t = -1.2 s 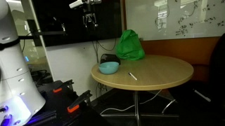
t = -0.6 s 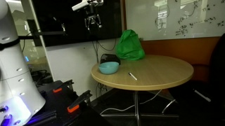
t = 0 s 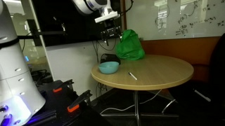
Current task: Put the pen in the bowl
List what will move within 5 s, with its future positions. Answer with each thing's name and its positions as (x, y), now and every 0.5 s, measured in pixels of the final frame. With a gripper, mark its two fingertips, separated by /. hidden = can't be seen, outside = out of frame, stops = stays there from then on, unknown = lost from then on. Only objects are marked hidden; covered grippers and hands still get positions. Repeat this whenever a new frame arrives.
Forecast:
gripper: (120, 42)/(108, 45) (127, 52)/(116, 55) (128, 54)/(117, 57) (136, 63)/(124, 66) (135, 71)/(127, 72) (133, 72)/(131, 73) (133, 72)/(133, 72) (135, 68)/(131, 69) (136, 70)/(127, 71) (135, 73)/(128, 74) (134, 74)/(131, 75)

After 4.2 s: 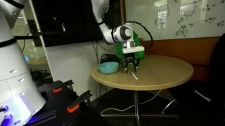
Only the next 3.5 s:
white pen with black cap: (134, 76) (134, 75) (133, 74) (130, 71) (120, 63) (113, 59) (111, 64) (109, 69)
gripper: (135, 71)/(128, 72) (135, 73)/(129, 74) (134, 74)/(132, 74) (131, 70)/(129, 70) (122, 58)/(120, 58) (111, 57)/(109, 57) (110, 60)/(107, 60) (112, 60)/(104, 61)

